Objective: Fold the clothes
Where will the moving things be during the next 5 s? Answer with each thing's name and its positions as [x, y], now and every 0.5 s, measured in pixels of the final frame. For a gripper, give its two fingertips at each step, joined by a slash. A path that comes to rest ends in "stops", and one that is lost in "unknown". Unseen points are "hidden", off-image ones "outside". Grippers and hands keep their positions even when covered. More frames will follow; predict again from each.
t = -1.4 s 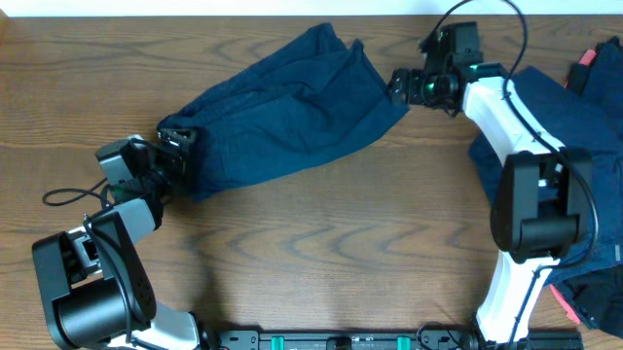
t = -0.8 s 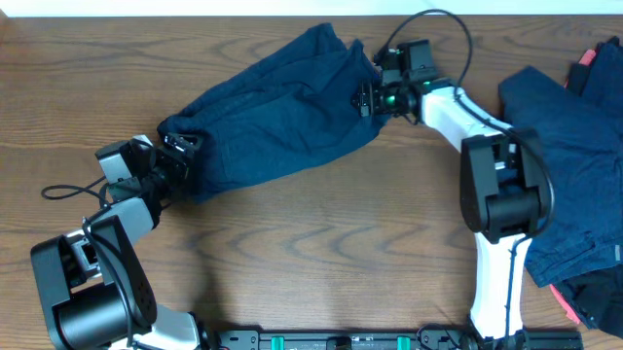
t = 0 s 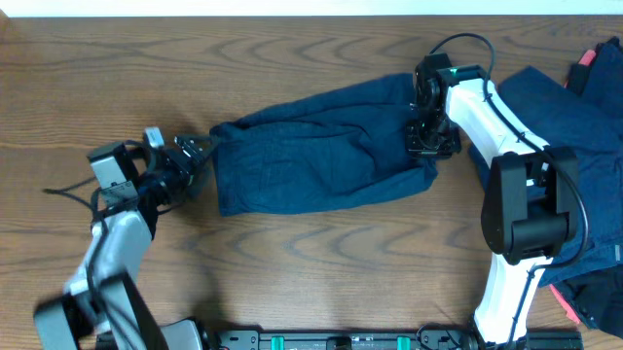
navy blue shorts: [329, 151] [332, 151] [334, 152] [336, 153] [336, 153] [334, 153] [334, 153] [334, 153] [334, 153] [342, 146] [352, 136]
robot's left gripper: [209, 166]/[218, 138] [205, 145]/[240, 137] [199, 139]/[238, 136] [207, 133]/[243, 132] [234, 130]/[234, 130] [217, 128]/[218, 128] [217, 131]/[218, 131] [217, 133]/[218, 132] [217, 133]/[218, 132] [201, 139]/[201, 139] [191, 147]/[192, 146]
robot's right gripper: [413, 159]/[428, 160] [408, 128]/[454, 130] [410, 127]/[457, 130] [410, 127]/[457, 130] [409, 124]/[457, 128] [405, 99]/[451, 103] [404, 99]/[435, 103] [407, 100]/[431, 105] [421, 110]/[421, 110] [446, 49]/[446, 49] [417, 45]/[417, 45]

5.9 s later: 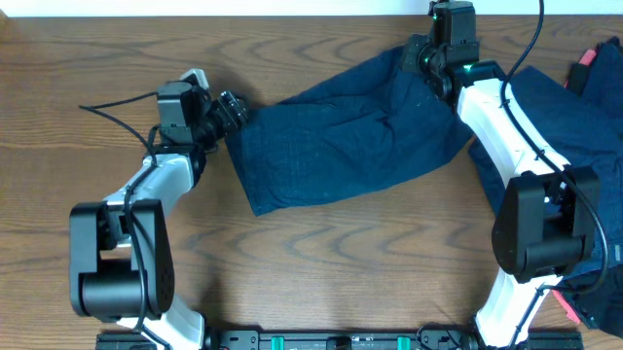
navy blue shorts: [352, 136] [350, 137] [341, 142] [329, 156] [315, 156] [308, 156] [306, 157] [304, 158] [302, 158] [302, 168] [317, 176]
robot's left gripper: [224, 113]/[247, 100] [246, 121]/[258, 115] [234, 150]/[235, 150] [227, 194]/[227, 194] [207, 195]/[207, 194] [200, 209]/[201, 207] [189, 200]/[194, 193] [179, 213]/[201, 185] [168, 201]/[192, 171] [172, 198]/[195, 168] [206, 172]/[231, 150]
robot's right gripper: [415, 47]/[415, 47] [415, 50]/[415, 50] [418, 47]/[418, 47] [395, 52]/[395, 52] [372, 40]/[372, 40] [342, 57]/[376, 59] [413, 74]/[454, 86] [400, 120]/[432, 124] [378, 118]/[406, 117] [389, 133]/[389, 133] [423, 160]/[423, 160]

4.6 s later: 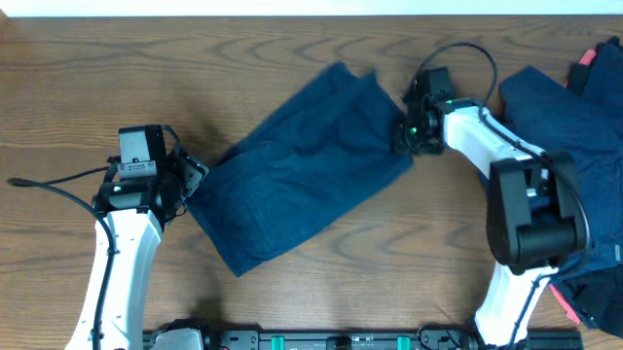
navy blue shorts: [302, 170] [321, 178] [327, 179] [333, 179] [341, 180] [344, 175] [343, 169] [331, 161] [330, 161] [329, 161] [311, 174]
robot's left gripper: [174, 195]/[198, 166] [213, 178]/[239, 157] [219, 187]/[245, 166] [244, 182]/[257, 173] [249, 204]/[261, 196] [248, 204]/[261, 196] [249, 203]/[261, 195] [248, 204]/[261, 196] [247, 206]/[260, 198] [244, 208]/[264, 195] [228, 227]/[258, 209]
robot's right gripper: [400, 149]/[400, 149] [423, 160]/[423, 160] [432, 163]/[432, 163] [431, 162]/[434, 163] [421, 113]/[444, 119] [409, 103]/[424, 106] [403, 61]/[403, 61] [387, 60]/[387, 60] [358, 69]/[393, 71] [377, 49]/[414, 53] [376, 119]/[414, 117]

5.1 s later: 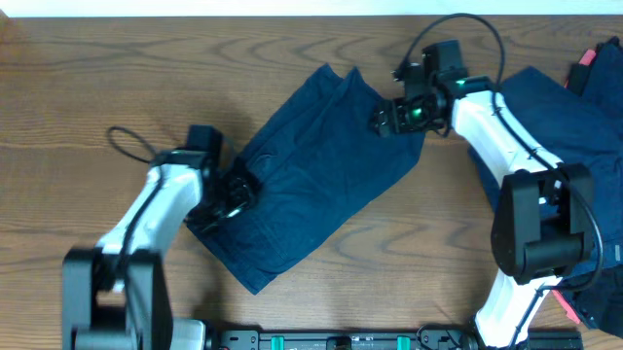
navy blue shorts: [307, 177] [309, 178] [311, 178] [313, 173] [318, 163] [322, 162] [325, 165] [328, 169] [346, 170] stops
robot's left gripper: [218, 229]/[251, 207] [206, 258]/[243, 227] [227, 268]/[245, 246] [236, 249]/[237, 248] [236, 199]/[237, 198] [239, 162]/[240, 161] [255, 160]/[256, 160] [276, 159]/[277, 158] [313, 155]/[318, 153] [340, 157]/[344, 156] [353, 170]/[358, 169]
robot's right gripper: [368, 126]/[404, 121] [347, 151]/[358, 146] [346, 151]/[357, 146] [348, 150]/[353, 148] [319, 160]/[319, 160] [283, 199]/[283, 199] [281, 198]/[281, 198] [364, 154]/[364, 154] [365, 177]/[365, 177] [359, 178]/[359, 178] [363, 183]/[363, 183]

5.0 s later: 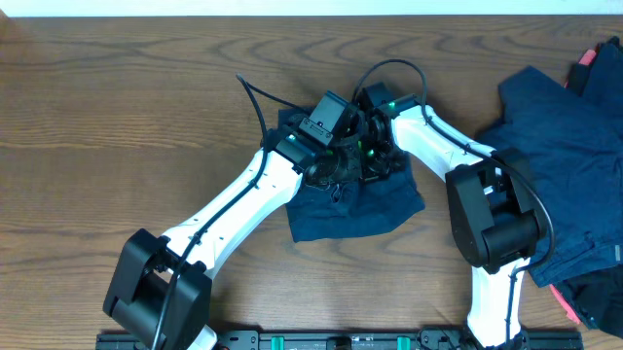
navy blue shorts: [349, 172] [349, 171] [349, 171] [341, 172] [331, 174] [330, 177] [329, 180] [323, 171] [319, 170] [322, 172] [327, 178]
robot's left gripper: [353, 170]/[358, 169] [353, 158]/[357, 157] [366, 154]/[371, 153] [354, 153]/[359, 152] [337, 158]/[342, 157] [353, 195]/[358, 194] [345, 183]/[350, 183] [262, 134]/[279, 125] [229, 97]/[252, 84] [232, 124]/[255, 112] [243, 183]/[246, 182]
robot's right gripper: [363, 183]/[363, 183] [407, 168]/[407, 168] [402, 175]/[402, 175] [391, 178]/[391, 178] [379, 182]/[379, 182] [376, 183]/[376, 183] [375, 182]/[375, 182] [369, 144]/[369, 144] [353, 144]/[354, 144] [352, 186]/[352, 186] [375, 157]/[379, 156]

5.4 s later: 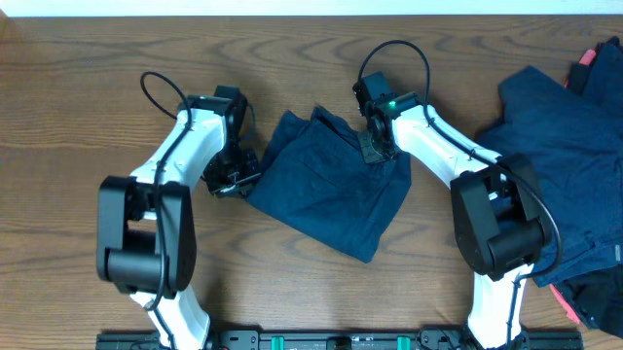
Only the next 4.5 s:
navy blue shorts: [332, 182] [332, 182] [332, 182] [333, 182] [334, 184] [327, 180] [319, 176] [300, 169] [235, 146] [170, 124]
robot's left gripper: [244, 195]/[246, 194] [225, 146]/[267, 137] [244, 138]/[283, 134] [264, 158]/[300, 154] [287, 167]/[288, 166] [229, 146]/[263, 135] [234, 142]/[268, 132] [250, 156]/[283, 148] [271, 162]/[272, 161] [155, 122]/[155, 121]
robot's right gripper: [381, 152]/[384, 152] [377, 124]/[409, 118] [380, 128]/[413, 123] [381, 129]/[413, 123] [382, 132]/[414, 126] [382, 132]/[414, 126] stops

